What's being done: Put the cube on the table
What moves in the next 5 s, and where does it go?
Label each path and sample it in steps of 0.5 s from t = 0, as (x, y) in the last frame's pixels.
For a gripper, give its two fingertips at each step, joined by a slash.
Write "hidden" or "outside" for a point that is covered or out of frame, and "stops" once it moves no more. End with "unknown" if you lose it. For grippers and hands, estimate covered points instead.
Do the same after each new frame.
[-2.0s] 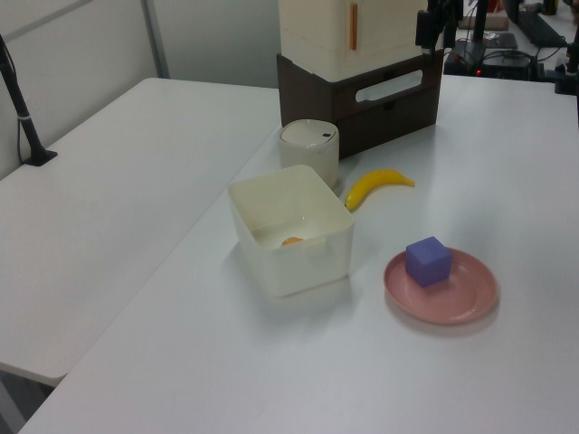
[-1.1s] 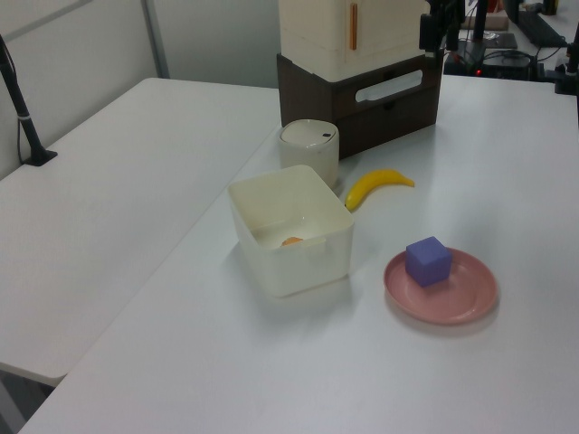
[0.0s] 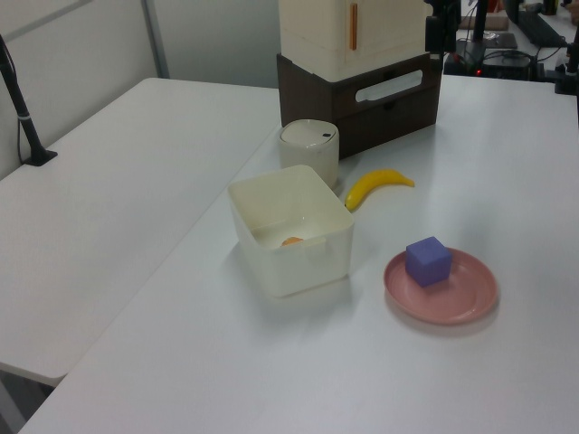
gripper: (450, 53)/(437, 71) (458, 60)/(447, 79) (461, 69)/(452, 89) (461, 100)/(454, 124) (468, 160)/(464, 193) (458, 188)/(458, 223) (450, 199)/(453, 237) (454, 224)/(460, 265) (442, 233)/(448, 274) (433, 235)/(436, 276) (432, 243)/(433, 270)

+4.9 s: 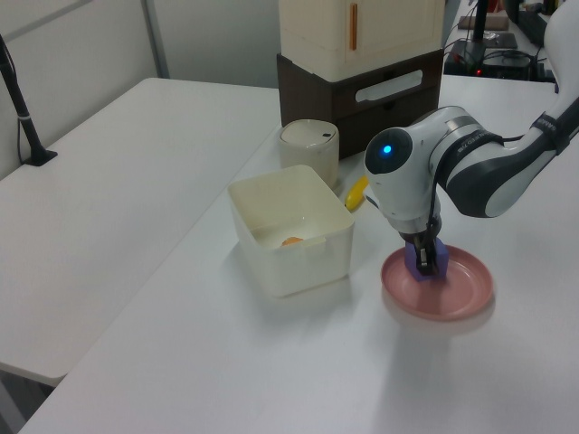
purple cube: (426, 259) (413, 240) (405, 213) (405, 200) (413, 224) stops
gripper: (432, 242)/(434, 271) (424, 233)/(423, 258) (411, 194)/(404, 216) (414, 183)/(406, 206) (416, 174)/(403, 208) (413, 154)/(396, 186) (422, 96)/(399, 120) (459, 41)/(436, 55) (465, 34)/(441, 45) (464, 35)/(439, 46) (461, 31)/(443, 42)

